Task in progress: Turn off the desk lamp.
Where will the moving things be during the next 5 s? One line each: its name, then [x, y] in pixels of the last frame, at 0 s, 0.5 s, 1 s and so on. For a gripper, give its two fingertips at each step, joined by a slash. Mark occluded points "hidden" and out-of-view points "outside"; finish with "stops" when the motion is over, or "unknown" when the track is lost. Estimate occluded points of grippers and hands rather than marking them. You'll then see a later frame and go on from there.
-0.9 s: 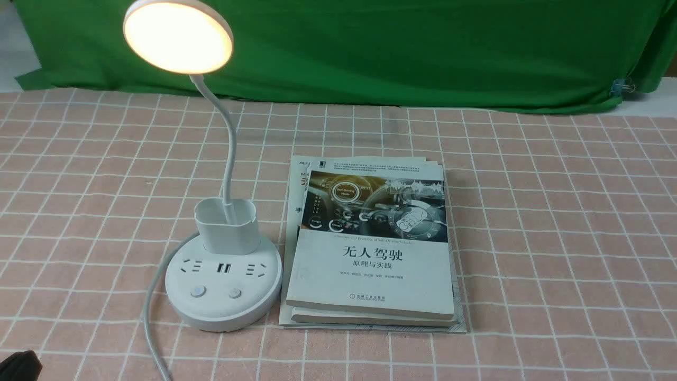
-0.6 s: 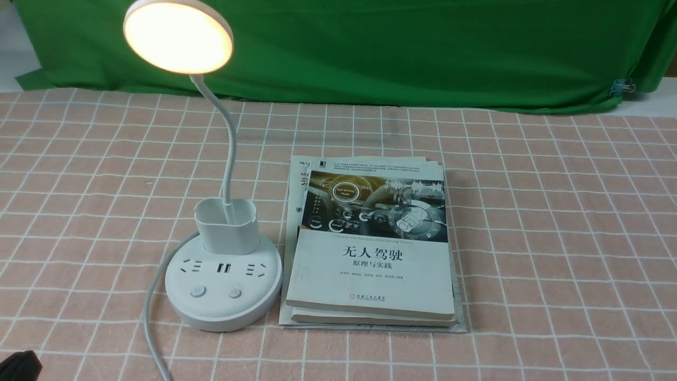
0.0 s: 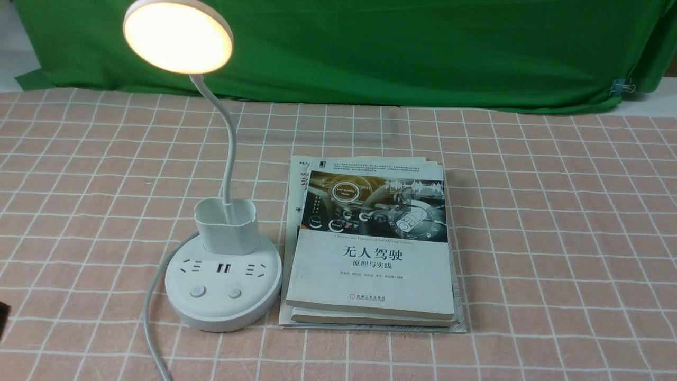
robot's left gripper: outside [38, 288]/[39, 288] [182, 304]/[182, 304] [235, 280]/[236, 280] [241, 285]/[242, 286] [237, 269]/[237, 269] [233, 268]/[233, 268] [236, 277]/[236, 277] [227, 262]/[228, 262] [161, 306]/[161, 307] [132, 337]/[132, 337]

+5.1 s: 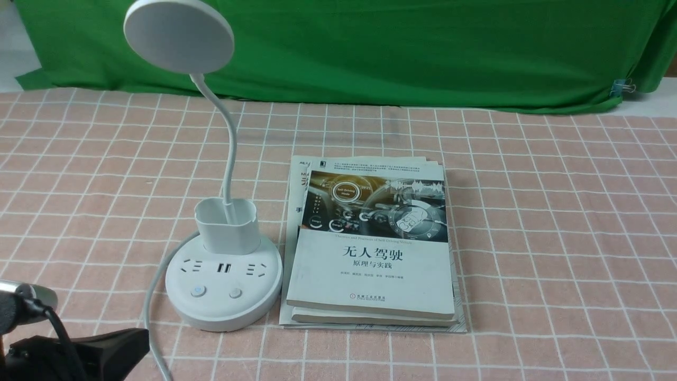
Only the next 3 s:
robot's left gripper: [131, 331]/[132, 331] [21, 322]/[21, 322] [16, 357]/[17, 357] stops

